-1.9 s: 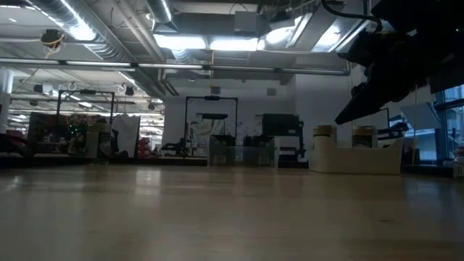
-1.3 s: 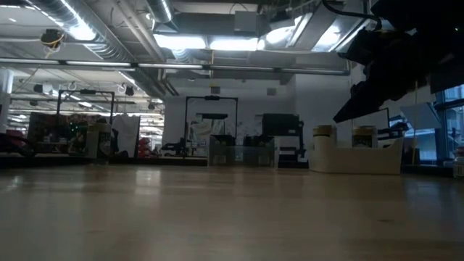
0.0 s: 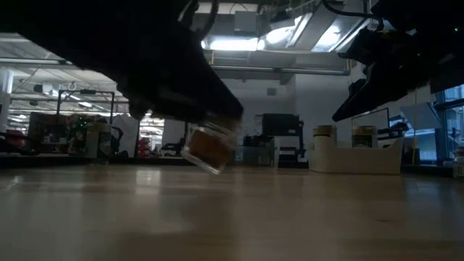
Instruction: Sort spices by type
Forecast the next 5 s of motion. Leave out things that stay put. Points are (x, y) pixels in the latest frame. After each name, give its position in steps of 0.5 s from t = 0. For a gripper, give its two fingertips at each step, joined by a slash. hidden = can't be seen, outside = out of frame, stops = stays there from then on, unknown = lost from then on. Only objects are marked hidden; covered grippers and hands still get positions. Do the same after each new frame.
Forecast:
small glass jar of brown spice: (212, 143) (262, 159) (268, 162) (269, 163) (269, 163) (268, 162) (226, 105) (162, 22) hidden hidden hidden
robot's left gripper: (227, 120)/(239, 112) (270, 136)/(284, 125) (267, 140)/(283, 129) (269, 136)/(287, 120) (274, 142)/(291, 129) (274, 153)/(285, 148) (262, 91)/(269, 74) (104, 5)/outside outside outside outside
robot's right gripper: (343, 112)/(335, 118) (343, 112)/(335, 118) (343, 113)/(335, 119) (343, 113)/(335, 118) (344, 114)/(336, 120) (345, 115)/(337, 120) (345, 116)/(337, 121) (342, 114)/(336, 119) (339, 111)/(333, 116) (336, 107)/(331, 113) (334, 106)/(330, 112)

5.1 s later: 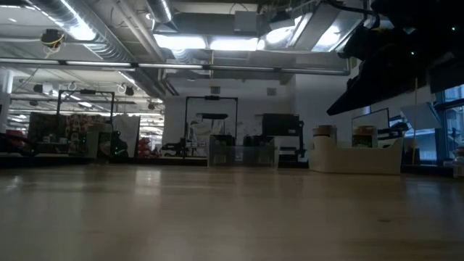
tall spice bottle with gold lid: (99, 143) (99, 143) (99, 143) (99, 143) (99, 143) (99, 143) (99, 143) (108, 143) (120, 143) (147, 144) (148, 144)
robot's left gripper: outside outside (25, 48)/(24, 11) (139, 55)/(154, 47) (137, 76)/(155, 79) (112, 100)/(127, 110) (101, 113)/(114, 125) (99, 124)/(109, 137) (122, 125)/(132, 135) (147, 114)/(158, 120) (144, 118)/(153, 122)
robot's right gripper: (334, 106)/(330, 112) (335, 107)/(330, 112) (339, 111)/(332, 114) (331, 100)/(321, 99) (325, 97)/(318, 93) (322, 101)/(317, 94) (320, 104)/(315, 101) (320, 104)/(316, 101) (320, 104)/(316, 101) (322, 107)/(317, 103) (323, 108)/(317, 104)

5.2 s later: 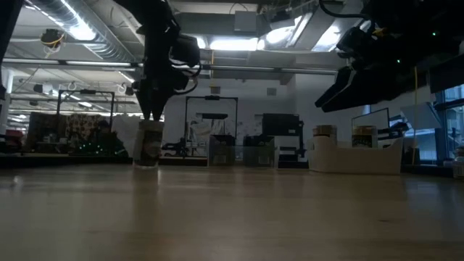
tall spice bottle with gold lid: (148, 144) (146, 144) (147, 144) (148, 144) (148, 144) (146, 144) (145, 144) (145, 144) (172, 126) (216, 103) (245, 96)
robot's left gripper: (147, 119)/(156, 122) (148, 119)/(156, 121) (148, 120)/(157, 121) (150, 114)/(160, 114) (148, 120)/(157, 121) (147, 120)/(157, 122) (140, 128)/(150, 130) (143, 129)/(152, 131) (168, 113)/(175, 113) (210, 87)/(217, 83) (235, 82)/(244, 77)
robot's right gripper: (323, 108)/(317, 104) (323, 108)/(317, 104) (322, 106)/(317, 103) (323, 107)/(317, 103) (323, 108)/(317, 104) (323, 108)/(317, 104) (324, 107)/(317, 104) (324, 107)/(317, 104) (326, 110)/(319, 107) (340, 82)/(338, 82) (340, 54)/(344, 58)

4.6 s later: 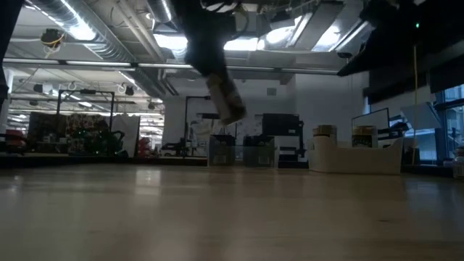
tall spice bottle with gold lid: (225, 98) (249, 96) (274, 103) (279, 126) (277, 138) (276, 142) stops
robot's left gripper: (217, 84)/(224, 80) (239, 84)/(249, 79) (265, 85)/(276, 82) (270, 112)/(279, 109) (268, 118)/(277, 114) (272, 127)/(282, 123) (269, 117)/(279, 111) (254, 108)/(258, 103) (238, 103)/(244, 97) (244, 110)/(253, 104) (250, 132)/(260, 129)
robot's right gripper: (342, 73)/(341, 74) (340, 54)/(344, 58) (343, 58)/(346, 62) (348, 74)/(345, 81) (341, 92)/(338, 97) (341, 95)/(338, 99) (338, 92)/(336, 97) (307, 79)/(304, 85) (292, 78)/(292, 82) (291, 84)/(291, 90) (275, 106)/(280, 106)

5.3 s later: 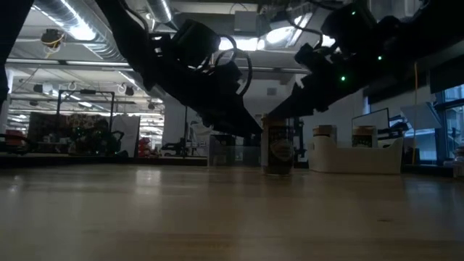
tall spice bottle with gold lid: (278, 144) (278, 144) (291, 125) (321, 102) (342, 100) (337, 119) (332, 137) (331, 145) stops
robot's right gripper: (269, 114)/(277, 114) (265, 125)/(272, 124) (270, 114)/(276, 114) (313, 81)/(320, 80) (333, 82)/(344, 78) (324, 106)/(336, 103) (315, 124)/(328, 120) (314, 136)/(329, 131) (312, 131)/(328, 126) (318, 111)/(331, 107) (387, 109)/(383, 116)

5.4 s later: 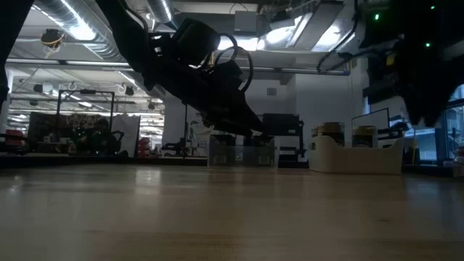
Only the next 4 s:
small glass jar of reddish spice: (461, 162) (461, 162) (461, 162) (461, 162) (461, 162) (421, 155) (365, 151) (336, 155) (334, 158)
robot's left gripper: (252, 134)/(263, 130) (253, 133)/(264, 128) (255, 132)/(265, 128) (255, 132)/(266, 128) (256, 131)/(266, 127) (255, 135)/(265, 130) (229, 158)/(235, 154) (195, 169)/(189, 173) (172, 168)/(158, 178)
robot's right gripper: (432, 127)/(418, 125) (461, 142)/(438, 137) outside/(450, 143) outside outside (447, 157)/(435, 152) (380, 150)/(373, 147) (352, 147)/(343, 143) (357, 155)/(348, 150)

